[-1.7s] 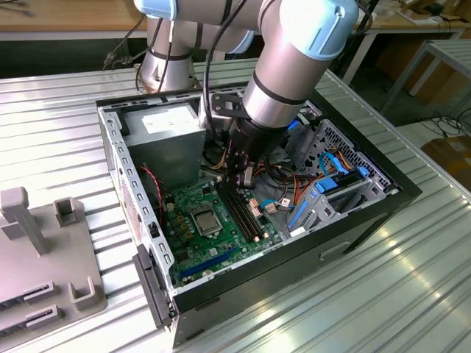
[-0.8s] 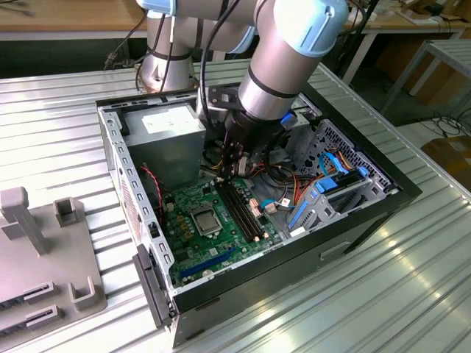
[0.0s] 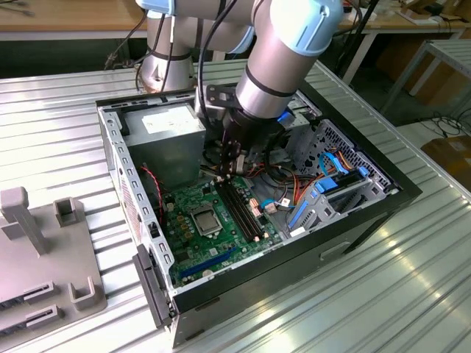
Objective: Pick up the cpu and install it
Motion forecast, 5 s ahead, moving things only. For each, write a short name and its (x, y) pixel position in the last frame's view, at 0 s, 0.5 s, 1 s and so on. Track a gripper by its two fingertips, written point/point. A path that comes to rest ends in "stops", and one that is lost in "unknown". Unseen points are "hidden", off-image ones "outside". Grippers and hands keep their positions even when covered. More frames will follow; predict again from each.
gripper: (221, 174)/(221, 174) (219, 173)/(219, 173) (216, 174)/(216, 174) (216, 174)/(216, 174) (216, 174)/(216, 174) (215, 174)/(215, 175) (214, 176)/(214, 176) (214, 178)/(214, 179) (214, 179)/(214, 180) (215, 183)/(215, 183) (217, 186)/(217, 186)

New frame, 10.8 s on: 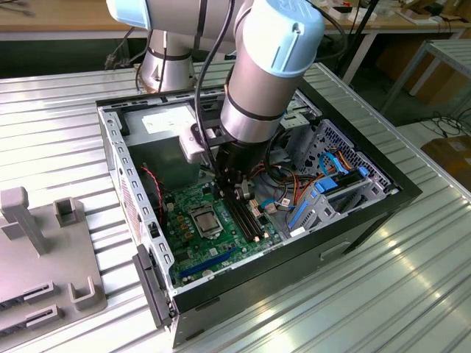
gripper: (220, 196)/(220, 197) (221, 199)/(221, 200) (223, 203)/(223, 203) (223, 206)/(223, 206) (224, 209)/(224, 209) (224, 211)/(224, 211) (224, 213)/(224, 213) (223, 214)/(224, 214) (224, 216)/(224, 216) (225, 219)/(225, 219) (225, 220)/(225, 221)

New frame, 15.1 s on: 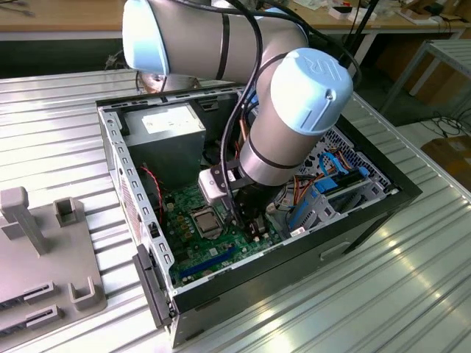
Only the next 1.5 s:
gripper: (231, 223)/(231, 223) (227, 221)/(227, 222) (221, 219)/(221, 220) (218, 219)/(218, 220)

